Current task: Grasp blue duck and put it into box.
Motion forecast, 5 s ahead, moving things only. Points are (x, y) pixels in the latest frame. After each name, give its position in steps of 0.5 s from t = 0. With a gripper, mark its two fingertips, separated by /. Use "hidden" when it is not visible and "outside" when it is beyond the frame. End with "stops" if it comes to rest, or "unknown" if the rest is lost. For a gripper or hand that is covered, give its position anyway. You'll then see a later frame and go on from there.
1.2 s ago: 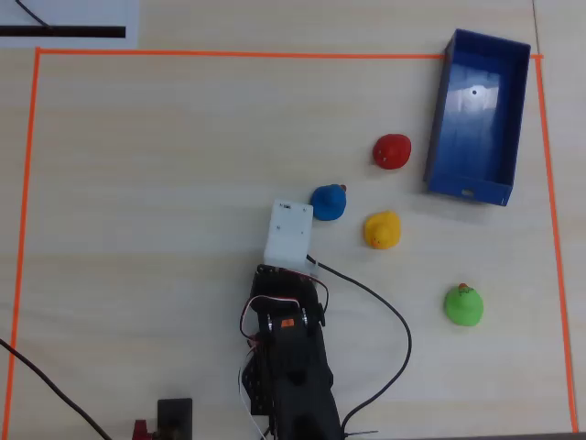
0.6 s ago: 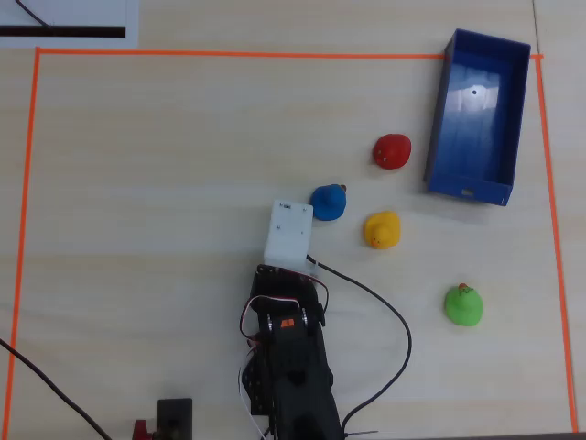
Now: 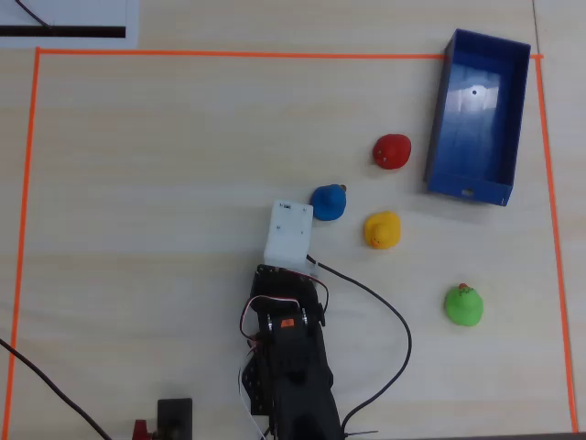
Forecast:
blue duck: (329, 203) (329, 203) (329, 203) (329, 203) (337, 196) (379, 164) (421, 132) (462, 102) (483, 107) (483, 92) (481, 71)
black robot gripper: (279, 255)/(287, 256) (279, 255)/(287, 256) (289, 244)/(296, 246) (305, 216)/(324, 223) (326, 182)/(360, 196) (374, 152)/(400, 168) (422, 122)/(439, 140) (467, 94)/(478, 113) (473, 84)/(496, 109) (403, 111)/(423, 126) (311, 193)/(320, 197)

